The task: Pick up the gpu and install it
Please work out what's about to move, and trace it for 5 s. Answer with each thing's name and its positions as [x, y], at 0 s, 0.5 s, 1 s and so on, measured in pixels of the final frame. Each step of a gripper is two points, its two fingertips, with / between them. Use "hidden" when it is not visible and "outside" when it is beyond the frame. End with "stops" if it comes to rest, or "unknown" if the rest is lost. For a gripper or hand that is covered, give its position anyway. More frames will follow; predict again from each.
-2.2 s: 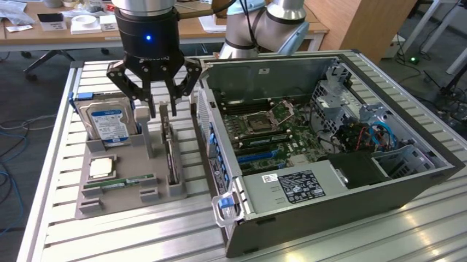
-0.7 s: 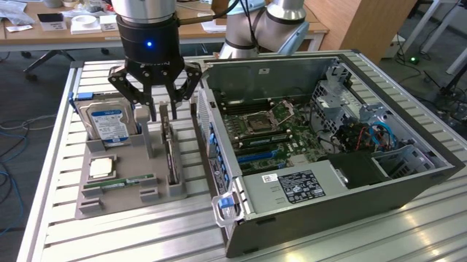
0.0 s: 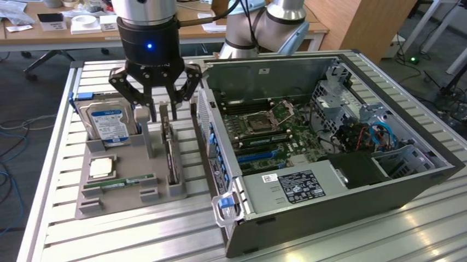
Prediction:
gripper: [174, 117]/[155, 118] [174, 119]/[156, 121] [174, 121]/[156, 123] [174, 123]/[157, 125] [174, 123]/[157, 125] [175, 124]/[157, 126] [175, 125]/[157, 127] [175, 126]/[157, 128] [175, 128]/[158, 130] [175, 130]/[158, 131] [175, 132]/[158, 133]

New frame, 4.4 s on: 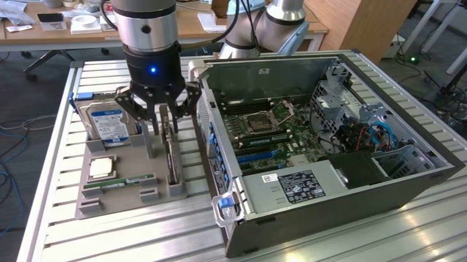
gripper: [175, 129]/[158, 131] [175, 131]/[158, 133] [175, 132]/[158, 134] [175, 133]/[159, 135] [176, 135]/[159, 137] [176, 138]/[160, 139] [176, 138]/[159, 139] [176, 139]/[160, 141] [176, 141]/[160, 142] [176, 143]/[161, 145] [177, 145]/[161, 147]

